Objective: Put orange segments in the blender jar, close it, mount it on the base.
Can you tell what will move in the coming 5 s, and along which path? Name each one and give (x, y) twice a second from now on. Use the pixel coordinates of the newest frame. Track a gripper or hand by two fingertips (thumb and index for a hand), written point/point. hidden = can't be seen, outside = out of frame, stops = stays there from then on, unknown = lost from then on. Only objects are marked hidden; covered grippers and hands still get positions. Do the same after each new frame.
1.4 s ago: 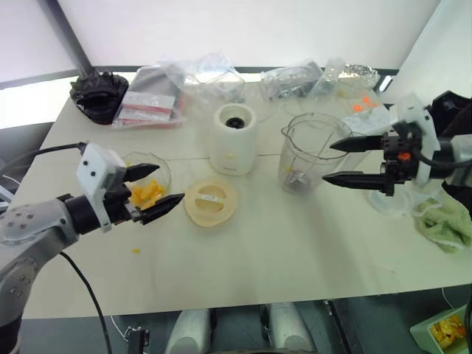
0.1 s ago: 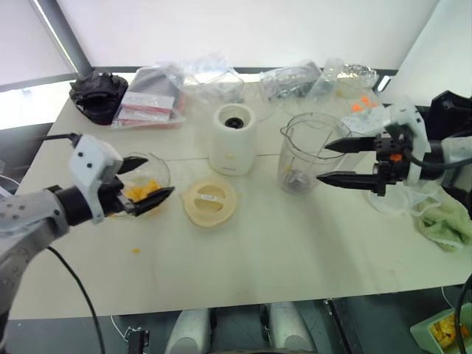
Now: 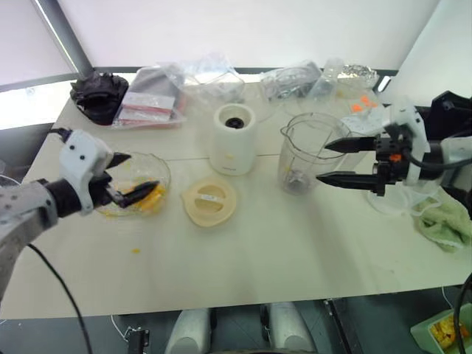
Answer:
left gripper: (132, 156)/(159, 182) (135, 166)/(161, 185) (138, 175)/(163, 188) (144, 182)/(165, 191) (149, 182)/(166, 188) (148, 181)/(161, 187) (149, 183)/(159, 188) (150, 186)/(159, 190) (152, 187)/(159, 191) (149, 186)/(155, 190) (145, 185)/(151, 188)
right gripper: (324, 147)/(316, 176) (321, 147)/(312, 177) (318, 147)/(308, 177) (313, 148)/(304, 178) (312, 146)/(303, 176) (313, 146)/(302, 176) (311, 148)/(301, 178) (308, 150)/(299, 180) stops

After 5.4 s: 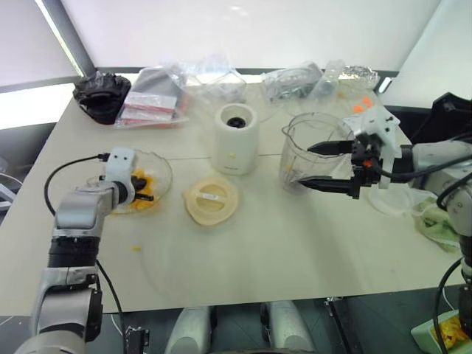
orange segments: (140, 183) (153, 127) (166, 70) (242, 69) (311, 101) (316, 154) (307, 180) stops
translucent measuring cup: (400, 189) (405, 190) (409, 191) stops
small carrot piece: (373, 105) (378, 107) (382, 108) stops
left gripper: (140, 179)/(147, 182) (154, 123)/(161, 126) (168, 67)/(176, 69) (243, 67)/(250, 69) (315, 100)/(321, 102) (336, 111)/(349, 131) (316, 83)/(336, 113) (246, 103)/(262, 127) (227, 155)/(244, 178) (226, 167)/(244, 188) (226, 165)/(244, 186)
right gripper: (306, 150)/(297, 181) (309, 150)/(299, 180) (312, 150)/(300, 180) (330, 161)/(309, 189) (352, 175)/(322, 201) (367, 187)/(330, 209) (372, 194)/(333, 213) (389, 204)/(350, 216) (422, 207)/(385, 211) (450, 203)/(420, 205) (460, 206)/(434, 208)

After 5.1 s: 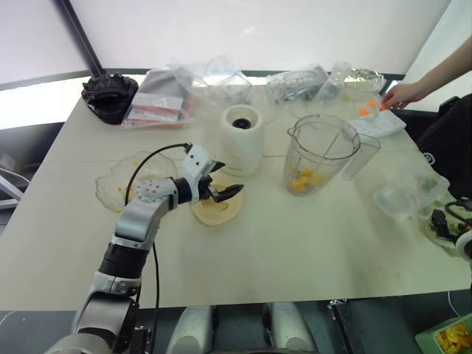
translucent measuring cup: (410, 192) (410, 192) (407, 191) (406, 190) (409, 191) (414, 192) (407, 190) (418, 172) (429, 134) (425, 98) (413, 90)
small carrot piece: (383, 108) (449, 47) hidden hidden hidden hidden hidden hidden hidden hidden hidden
left gripper: (226, 164)/(244, 185) (229, 163)/(247, 186) (228, 162)/(247, 185) (227, 161)/(245, 183) (226, 160)/(245, 183) (226, 160)/(245, 183) (227, 159)/(245, 183) (228, 159)/(246, 183) (233, 158)/(250, 182) (237, 155)/(255, 180) (238, 154)/(256, 179)
right gripper: (462, 206)/(435, 209) (462, 203)/(438, 205) (453, 197)/(430, 201) (450, 190)/(431, 198) (446, 187)/(432, 195) (441, 185)/(433, 192) (437, 187)/(430, 192) (445, 176)/(438, 179) (457, 138)/(450, 143) (455, 101)/(448, 106) (443, 88)/(436, 93)
human hand: (386, 106)/(381, 104) (447, 51)/(438, 46) outside outside outside outside outside outside outside outside outside

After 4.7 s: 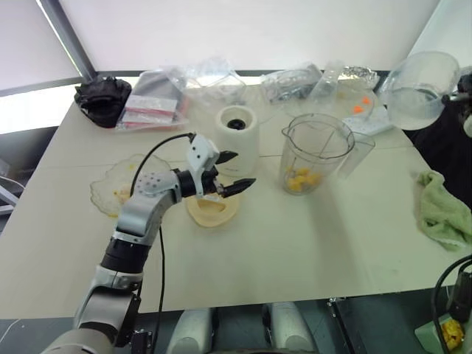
translucent measuring cup: (422, 90) (406, 90) (391, 89) (378, 90) (399, 94) (421, 99) (428, 121) (413, 150) (401, 175) (400, 179) (398, 178)
right gripper: (451, 93)/(444, 98) (437, 84)/(431, 90) (422, 76)/(417, 82) (410, 70)/(406, 77) (422, 84)/(423, 93) (435, 98)/(440, 109) (435, 120)/(444, 133) (431, 152)/(431, 161) (429, 178)/(420, 183) (434, 181)/(420, 189) (445, 183)/(421, 188)

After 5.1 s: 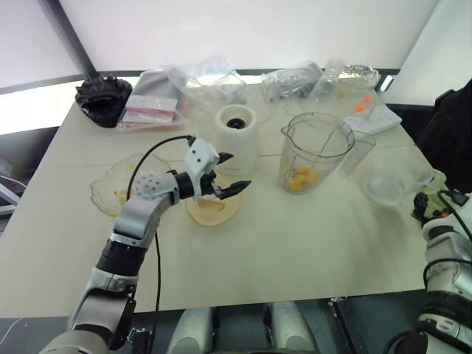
beige blender lid: (213, 201) (213, 201) (213, 201) (214, 201) (215, 202) (217, 202) (221, 199) (227, 194) (231, 188) (230, 182) (221, 162)
left gripper: (234, 156)/(251, 181) (229, 164)/(240, 185) (224, 172)/(228, 189) (222, 184)/(221, 198) (225, 190)/(223, 201) (227, 196)/(225, 204) (230, 193)/(229, 202) (233, 186)/(235, 196) (234, 178)/(238, 189) (232, 172)/(236, 182) (222, 151)/(227, 161)
right gripper: (448, 189)/(421, 193) (418, 189)/(389, 197) (389, 189)/(357, 200) (367, 187)/(334, 201) (361, 184)/(328, 199) (354, 182)/(323, 197) (361, 177)/(329, 189) (373, 169)/(342, 175) (376, 162)/(347, 165) (364, 156)/(345, 160) (346, 153)/(338, 158)

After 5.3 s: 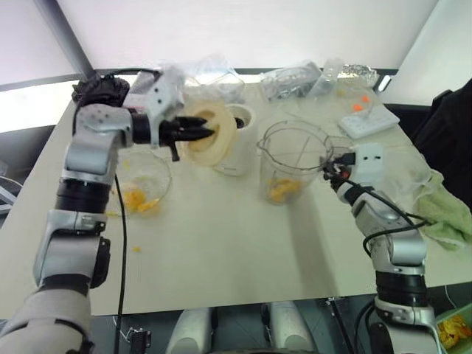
orange segments: (284, 190) (251, 209) stops
clear blender jar: (294, 160) (256, 178) (251, 184) stops
beige blender lid: (209, 133) (212, 114) (240, 124) (259, 143) (260, 161) (259, 167) (256, 164) (252, 162) (250, 164) (249, 168) (248, 171)
small carrot piece: hidden hidden hidden hidden hidden hidden hidden (428, 80) (403, 93) (388, 101) (375, 108)
left gripper: (207, 121)/(215, 132) (212, 100)/(220, 113) (242, 111)/(249, 125) (263, 128)/(268, 143) (266, 148)/(269, 163) (267, 155)/(269, 170) (266, 152)/(267, 166) (262, 150)/(262, 165) (260, 152)/(260, 167) (258, 157)/(258, 171) (256, 161)/(257, 175)
right gripper: (332, 153)/(324, 157) (292, 168)/(285, 172) (294, 167)/(286, 170) (295, 168)/(288, 172) (296, 169)/(288, 173) (296, 169)/(288, 173) (296, 168)/(289, 172) (296, 167)/(289, 170) (296, 167)/(288, 170) (295, 167)/(286, 171) (294, 167)/(285, 172)
human hand: outside outside outside outside outside outside outside (430, 80)/(426, 75) (411, 89)/(409, 90) (409, 92)/(409, 100) outside

